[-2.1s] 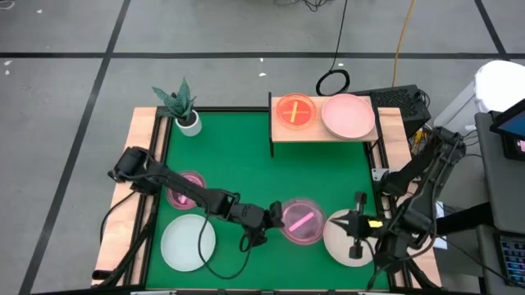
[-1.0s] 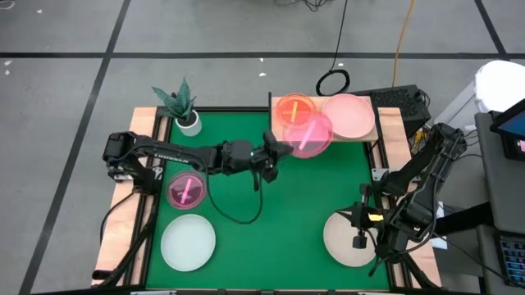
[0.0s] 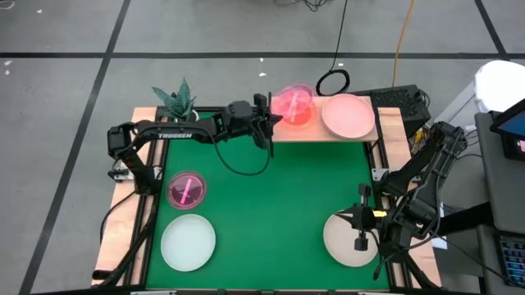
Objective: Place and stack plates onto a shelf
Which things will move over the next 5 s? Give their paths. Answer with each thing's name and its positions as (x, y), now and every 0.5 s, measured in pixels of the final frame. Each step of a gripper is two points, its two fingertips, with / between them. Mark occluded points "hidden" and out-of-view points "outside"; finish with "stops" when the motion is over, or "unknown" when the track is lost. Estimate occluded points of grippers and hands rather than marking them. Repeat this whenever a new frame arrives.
robot's left gripper: (282, 117)/(282, 117) (287, 115)/(287, 115) (285, 115)/(285, 116) (285, 115)/(285, 118) (286, 111)/(286, 122) (285, 106)/(288, 125) (283, 112)/(287, 132) (268, 133)/(270, 155) (248, 167)/(247, 188) (228, 203)/(224, 226) (219, 209)/(217, 231)
robot's right gripper: (335, 213)/(335, 213) (335, 214)/(335, 214) (335, 214)/(335, 214) (334, 215)/(334, 215) (334, 215)/(334, 215) (334, 215)/(334, 215) (334, 216)/(334, 216) (332, 218)/(332, 218) (331, 230)/(331, 230) (327, 264)/(327, 264) (336, 266)/(336, 266)

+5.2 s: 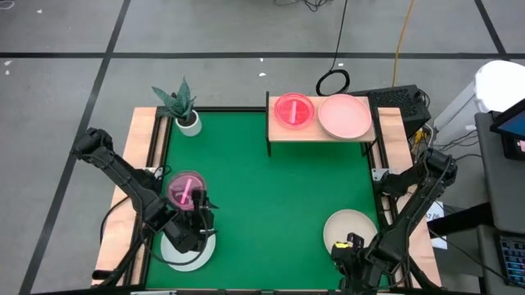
beige plate: (350, 238) (350, 238) (351, 234) (350, 230) (335, 222) (324, 203) (322, 179) (326, 149) (335, 118) (341, 106) (344, 107)
robot's left gripper: (220, 209)/(218, 231) (222, 209)/(221, 231) (222, 209)/(221, 231) (223, 208)/(221, 230) (225, 208)/(224, 230) (227, 205)/(226, 227) stops
robot's right gripper: (337, 270)/(337, 268) (336, 269)/(337, 263) (339, 263)/(340, 258) (341, 258)/(342, 257) (333, 248)/(333, 248) (322, 229)/(322, 229) (321, 205)/(321, 205) (325, 179)/(325, 179) (332, 143)/(332, 143) (335, 127)/(335, 127) (337, 121)/(337, 121)

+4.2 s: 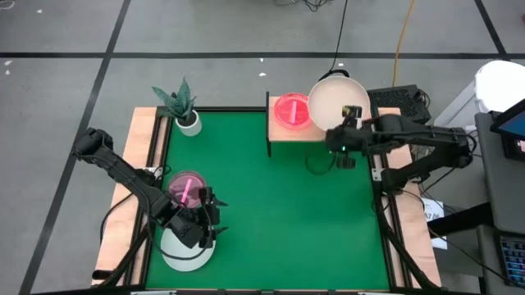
beige plate: (339, 106) (342, 106) (346, 107) (347, 111) stops
robot's left gripper: (228, 206)/(228, 228) (228, 206)/(228, 228) (227, 209)/(227, 231) (226, 210)/(227, 231) (227, 210)/(227, 231) (227, 210)/(227, 231) (226, 210)/(226, 232) (216, 206)/(217, 227) (201, 186)/(209, 204) (194, 186)/(204, 202) (192, 190)/(204, 204)
robot's right gripper: (334, 135)/(334, 135) (336, 124)/(336, 124) (337, 124)/(337, 124) (340, 130)/(340, 130) (338, 135)/(339, 133) (339, 134)/(340, 131) (332, 136)/(333, 133) (311, 167)/(312, 164) (302, 195)/(302, 192) (291, 215)/(291, 212) (289, 217)/(289, 214)

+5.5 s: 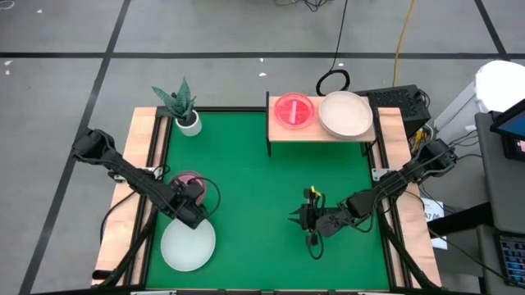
translucent pink plate: (186, 190) (187, 189) (187, 189) (188, 188) (188, 188) (188, 187) (188, 186) (188, 185) (185, 180) stops
robot's left gripper: (191, 192)/(202, 205) (194, 194)/(203, 208) (197, 198)/(201, 204) (197, 199)/(199, 202) (197, 199)/(199, 203) (197, 199)/(199, 203) (196, 199)/(198, 203) (195, 198)/(196, 202) (189, 196)/(189, 199) stops

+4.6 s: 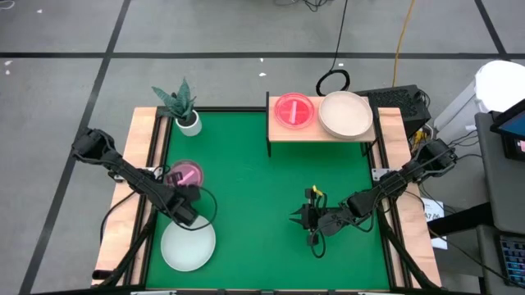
translucent pink plate: (184, 178) (184, 178) (186, 178) (194, 179) (203, 179) (233, 159) (262, 138) (285, 116) (291, 107) (294, 102) (295, 100)
robot's left gripper: (187, 193)/(187, 197) (186, 192)/(187, 196) (185, 195)/(186, 195) (185, 195)/(185, 195) (199, 197)/(199, 198) (224, 182)/(224, 182) (256, 154)/(256, 154) (274, 137)/(274, 137) (284, 124)/(284, 124) (288, 121)/(288, 121) (289, 113)/(289, 113)
robot's right gripper: (288, 218)/(288, 215) (288, 218)/(288, 215) (288, 218)/(288, 215) (288, 218)/(288, 215) (285, 219)/(285, 216) (287, 224)/(287, 220) (289, 228)/(289, 225) (289, 229)/(289, 226) (290, 231)/(290, 228) (294, 235)/(293, 232) (295, 233)/(294, 229)

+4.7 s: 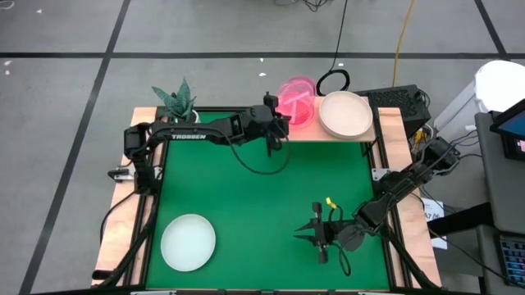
translucent pink plate: (295, 98) (295, 100) (294, 102) (294, 105) stops
robot's left gripper: (290, 116)/(290, 117) (288, 115)/(288, 116) (289, 118)/(289, 118) (290, 122)/(290, 123) (290, 122)/(290, 125) (291, 120)/(291, 132) (275, 126)/(277, 142) (240, 173)/(242, 189) (227, 191)/(229, 207) (225, 199)/(226, 215) (219, 211)/(219, 227)
robot's right gripper: (294, 235)/(293, 232) (295, 232)/(295, 229) (296, 232)/(295, 228) (296, 233)/(295, 229) (296, 234)/(296, 230) (297, 235)/(296, 231) (297, 223)/(297, 219) (291, 164)/(291, 164) (300, 131)/(300, 131) (303, 124)/(303, 124) (300, 132)/(300, 132)

